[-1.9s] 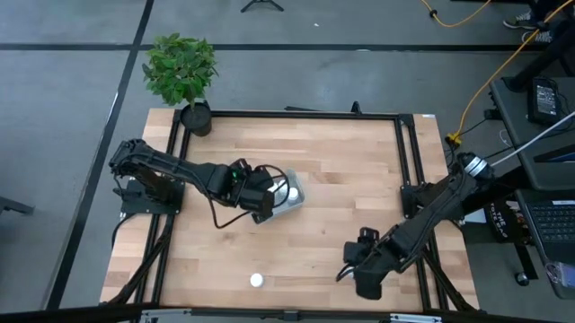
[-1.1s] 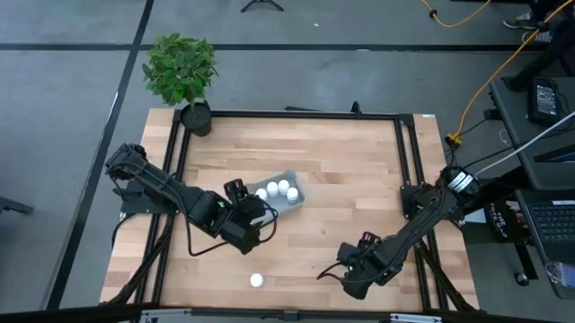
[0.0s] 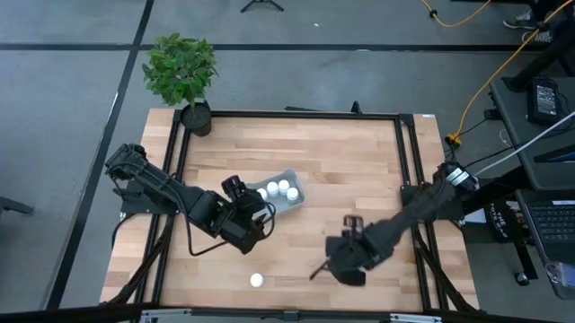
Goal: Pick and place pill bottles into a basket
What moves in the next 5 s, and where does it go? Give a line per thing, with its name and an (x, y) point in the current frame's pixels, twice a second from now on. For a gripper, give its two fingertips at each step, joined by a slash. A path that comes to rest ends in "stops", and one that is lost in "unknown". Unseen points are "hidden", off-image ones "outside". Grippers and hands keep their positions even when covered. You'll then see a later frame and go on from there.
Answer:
white pill bottle: (292, 195) hidden hidden hidden hidden hidden hidden hidden (298, 204) stops
robot's left gripper: (256, 192)/(266, 213) (239, 176)/(254, 194) (234, 166)/(251, 182) (234, 163)/(252, 179) (234, 162)/(252, 177) (234, 162)/(252, 178) (235, 163)/(252, 179) (236, 164)/(253, 180) (236, 167)/(253, 183) (235, 195)/(245, 217) (237, 237)/(235, 260)
robot's right gripper: (344, 256)/(344, 245) (302, 207)/(301, 196) (289, 208)/(287, 198) (286, 212)/(282, 203) (283, 204)/(280, 195) (286, 211)/(282, 202) (288, 213)/(285, 204) (288, 218)/(283, 198) (284, 215)/(279, 195) (314, 185)/(315, 165) (368, 166)/(373, 146)

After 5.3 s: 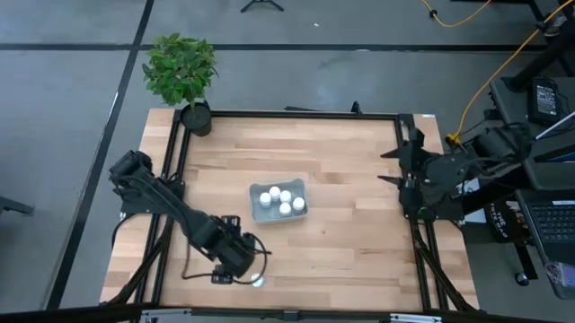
robot's left gripper: (236, 243)/(233, 265) (245, 270)/(240, 294) (258, 266)/(251, 291) (260, 267)/(255, 292) (257, 275)/(255, 287) (257, 272)/(255, 282) (263, 239)/(260, 249) (279, 208)/(277, 218) (275, 193)/(273, 202) (259, 192)/(257, 202) (260, 190)/(261, 200)
robot's right gripper: (378, 178)/(381, 158) (376, 184)/(378, 166) (374, 188)/(375, 169) (374, 188)/(374, 169) (374, 188)/(374, 169) (374, 188)/(375, 169) (374, 187)/(375, 168) (376, 187)/(377, 168) (381, 183)/(381, 165) (382, 177)/(384, 159) (382, 171)/(385, 153)

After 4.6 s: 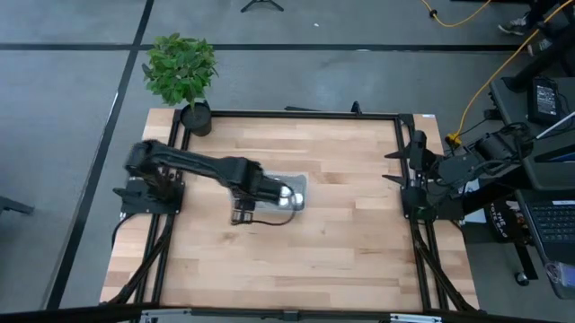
robot's left gripper: (252, 192)/(251, 202) (264, 190)/(264, 200) (270, 196)/(268, 205) (270, 195)/(268, 204) (268, 197)/(267, 205) (266, 198)/(264, 207) (265, 199)/(264, 209) (274, 194)/(272, 210) (277, 177)/(275, 195) (255, 134)/(262, 153) (254, 142)/(262, 160)
robot's right gripper: (382, 177)/(385, 158) (381, 170)/(385, 152) (380, 169)/(385, 151) (379, 170)/(384, 152) (379, 170)/(384, 152) (379, 170)/(384, 152) (379, 170)/(384, 152) (379, 170)/(384, 152) (387, 166)/(390, 147) (431, 162)/(423, 148) (388, 212)/(378, 198)

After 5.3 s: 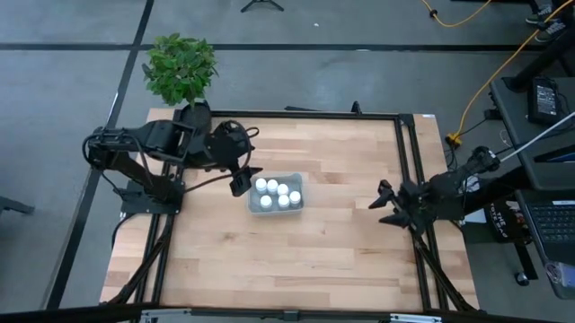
robot's left gripper: (255, 150)/(262, 169) (255, 151)/(262, 171) (255, 158)/(261, 178) (255, 160)/(260, 180) (242, 150)/(249, 170) (220, 158)/(217, 175) (228, 176)/(224, 190) stops
robot's right gripper: (379, 221)/(369, 208) (377, 226)/(369, 213) (375, 222)/(367, 209) (361, 175)/(362, 163) (361, 170)/(363, 159) (361, 170)/(363, 159) (361, 170)/(363, 159) (361, 170)/(363, 159) (359, 171)/(362, 160) (353, 183)/(355, 172) (362, 177)/(363, 165)

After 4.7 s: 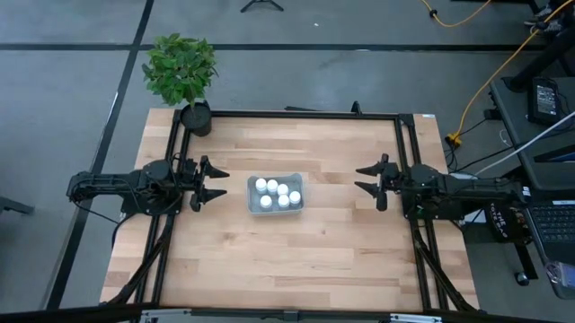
robot's right gripper: (354, 183)/(356, 171) (362, 177)/(363, 165) (363, 199)/(360, 186) (361, 193)/(359, 180) stops

